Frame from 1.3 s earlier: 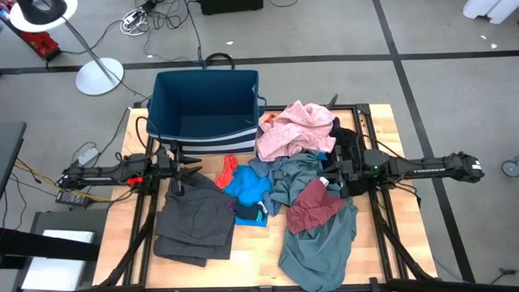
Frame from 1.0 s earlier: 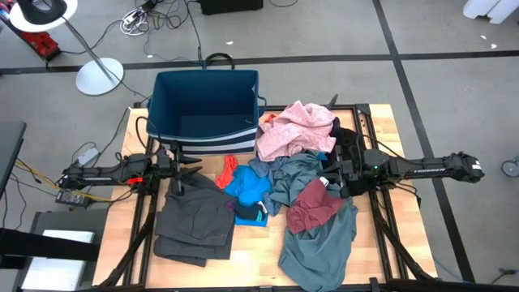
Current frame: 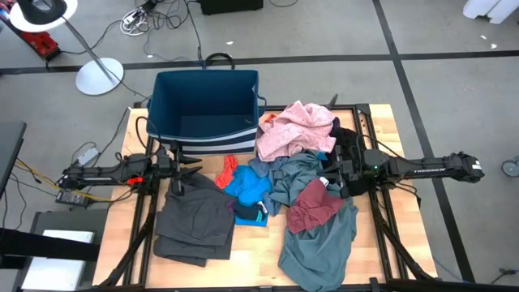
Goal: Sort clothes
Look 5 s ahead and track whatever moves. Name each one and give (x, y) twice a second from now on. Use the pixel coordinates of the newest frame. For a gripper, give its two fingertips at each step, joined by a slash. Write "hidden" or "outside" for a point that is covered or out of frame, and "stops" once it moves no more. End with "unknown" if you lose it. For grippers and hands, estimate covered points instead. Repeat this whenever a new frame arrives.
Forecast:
robot's right gripper: (316, 174)/(316, 174) (316, 174)/(316, 174) (316, 171)/(316, 170) (318, 155)/(318, 155) (336, 145)/(336, 145) (350, 145)/(350, 145) (349, 157)/(349, 157) (341, 172)/(341, 171) (326, 181)/(327, 174) (315, 193)/(315, 186) (314, 192)/(313, 183)

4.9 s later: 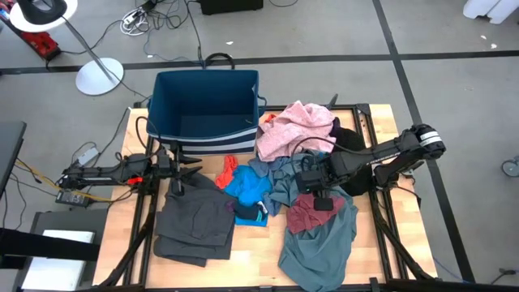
maroon garment: (313, 207) (313, 207) (313, 199) (312, 189) (311, 178) (311, 130) (282, 101) (258, 68) (239, 84) (247, 88) (238, 101)
robot's left gripper: (202, 161)/(202, 167) (202, 161)/(202, 167) (202, 161)/(202, 167) (202, 161)/(202, 167) (202, 161)/(202, 167) (202, 160)/(202, 167) (200, 159)/(201, 166) (197, 157)/(198, 163) (197, 156)/(197, 162) (195, 148)/(196, 154) (195, 148)/(196, 154)
robot's right gripper: (315, 191)/(314, 183) (313, 192)/(313, 188) (317, 189)/(317, 189) (318, 179)/(318, 179) (323, 141)/(323, 141) (321, 98)/(321, 98) (283, 53)/(283, 53) (255, 12)/(255, 12) (234, 13)/(234, 13) (223, 27)/(223, 27) (221, 73)/(222, 73)

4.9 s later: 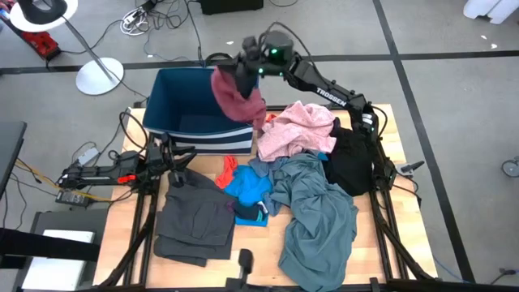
maroon garment: (238, 98) (236, 113) (233, 125) stops
gray sock with blue tip: (323, 156) (323, 156) (323, 156) (323, 156) (323, 156) hidden (323, 156) hidden hidden hidden (335, 146)
robot's left gripper: (195, 148)/(196, 154) (197, 151)/(198, 157) (187, 151)/(187, 156) (175, 147)/(175, 148) (176, 146)/(176, 146) (184, 146)/(184, 147) (191, 142)/(191, 143) (203, 138)/(203, 139) (202, 136)/(202, 137) stops
robot's right gripper: (218, 66)/(218, 65) (225, 85)/(228, 81) (253, 78)/(256, 72) (291, 105)/(294, 99) (305, 131)/(308, 125) (319, 161)/(322, 157) (333, 160)/(337, 155) (323, 153)/(327, 148) (317, 155)/(321, 151) (320, 154)/(320, 154) (345, 140)/(345, 140)

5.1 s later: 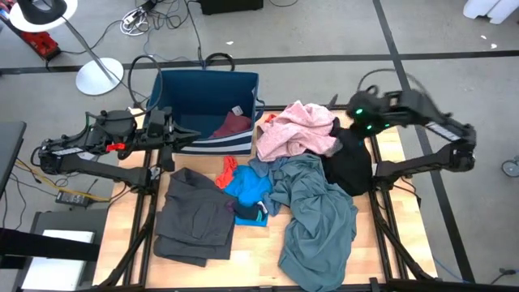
gray sock with blue tip: (335, 146) (303, 113) (264, 93) (228, 100) (228, 132) stops
robot's left gripper: (202, 134)/(202, 134) (202, 131)/(202, 132) (201, 129)/(201, 130) (195, 131)/(195, 131) (189, 131)/(189, 132) (192, 134)/(192, 135) (194, 135)/(194, 136) (203, 145)/(204, 146) (223, 161)/(223, 165) (234, 180)/(234, 187) (237, 201)/(237, 208)
robot's right gripper: (350, 133)/(350, 133) (327, 96)/(327, 96) (265, 83)/(265, 83) (230, 86)/(231, 85) (227, 89)/(232, 82) (275, 83)/(280, 76) (310, 113)/(315, 107) (307, 124)/(312, 117) stops

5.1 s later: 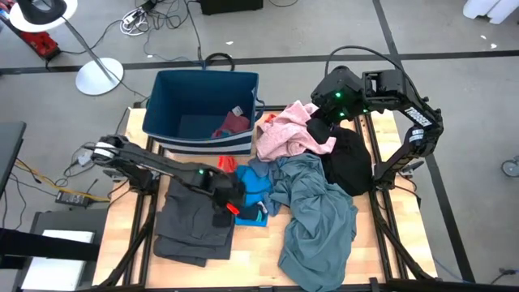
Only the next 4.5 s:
black sock with teal trim: (250, 212) (250, 212) (250, 212) (252, 210) (259, 191) (256, 142) (234, 99) (221, 83) hidden hidden
robot's left gripper: (237, 204)/(236, 211) (239, 201)/(238, 208) (240, 205)/(239, 212) (244, 203)/(244, 204) (250, 186)/(250, 186) (242, 141)/(242, 141) (218, 99)/(218, 99) (203, 84)/(205, 86) (208, 87)/(213, 91) (234, 105)/(236, 111)
robot's right gripper: (307, 124)/(311, 118) (307, 124)/(311, 118) (307, 124)/(311, 118) (307, 125)/(311, 119) (307, 132)/(310, 125) stops

